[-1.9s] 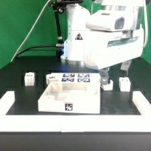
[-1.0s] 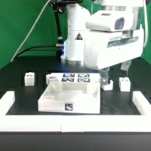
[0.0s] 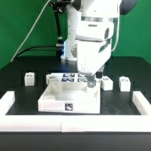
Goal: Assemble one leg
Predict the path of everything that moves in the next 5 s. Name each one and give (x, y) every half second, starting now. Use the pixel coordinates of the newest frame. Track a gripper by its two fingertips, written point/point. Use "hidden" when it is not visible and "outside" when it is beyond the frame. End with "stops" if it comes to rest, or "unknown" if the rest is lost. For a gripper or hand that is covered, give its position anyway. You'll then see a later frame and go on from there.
white square tabletop: (71, 96) (71, 96) (71, 96) (71, 96) (71, 97) (71, 98) (71, 98) (82, 100) (96, 101) (101, 102) (107, 103)
gripper: (92, 86)/(98, 79) (89, 86)/(92, 79) (84, 85)/(85, 77) (82, 89)/(82, 81) (79, 92)/(80, 84) (79, 92)/(79, 87) (79, 90)/(79, 89) (79, 90)/(79, 89) (98, 92)/(97, 92) (98, 93)/(98, 92) (109, 95)/(109, 94)

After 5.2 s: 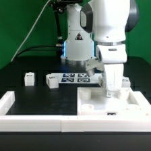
gripper: (109, 95)/(108, 94) (110, 98)/(107, 91) (109, 96)/(107, 87) (107, 84)/(110, 78) (104, 84)/(114, 78) (111, 79)/(130, 77) (120, 79)/(140, 78) (115, 78)/(135, 77) (113, 77)/(133, 76) (116, 79)/(135, 78) (116, 81)/(135, 81)

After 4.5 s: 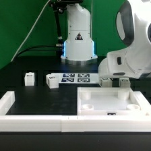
white table leg with tags: (125, 84) (125, 84) (125, 84) (126, 84) (128, 75) (133, 70) (132, 69) (132, 67) (131, 70) (131, 74) (132, 77)
gripper: (116, 79)/(135, 78) (116, 81)/(135, 81) (119, 82)/(130, 82) (120, 82)/(129, 82) (123, 73)/(132, 72) (128, 68)/(137, 67) (126, 68)/(136, 67) (128, 64)/(138, 63) (125, 66)/(135, 65) (124, 71)/(134, 70) (124, 73)/(134, 72)

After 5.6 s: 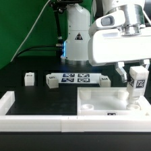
white table leg with tags: (138, 84) (136, 85) (135, 87) (136, 91) (136, 94) (135, 94) stops
gripper: (130, 81)/(141, 80) (128, 81)/(139, 80) (127, 84)/(138, 83) (129, 88)/(139, 87) (128, 92)/(138, 91) (124, 94)/(141, 92) (121, 93)/(144, 91) (120, 81)/(145, 78) (119, 84)/(144, 81) (122, 85)/(147, 80) (128, 85)/(144, 82)

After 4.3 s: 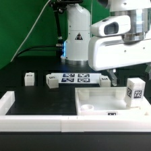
gripper: (119, 84)/(144, 80) (124, 86)/(149, 81) (130, 84)/(142, 82) (128, 84)/(141, 83) (130, 83)/(142, 86) (135, 83)/(144, 87) (127, 84)/outside (122, 87)/(149, 84) (122, 89)/(145, 83) (128, 88)/(139, 85) (128, 87)/(140, 86)

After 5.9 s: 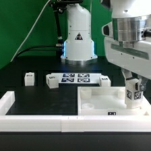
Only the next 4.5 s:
gripper: (132, 86)/(139, 89) (130, 83)/(145, 91) (125, 86)/outside (124, 89)/(150, 86) (130, 88)/(141, 87) (130, 88)/(142, 87) (129, 87)/(141, 89) (131, 86)/(138, 90) (131, 84)/(143, 92) (126, 87)/outside

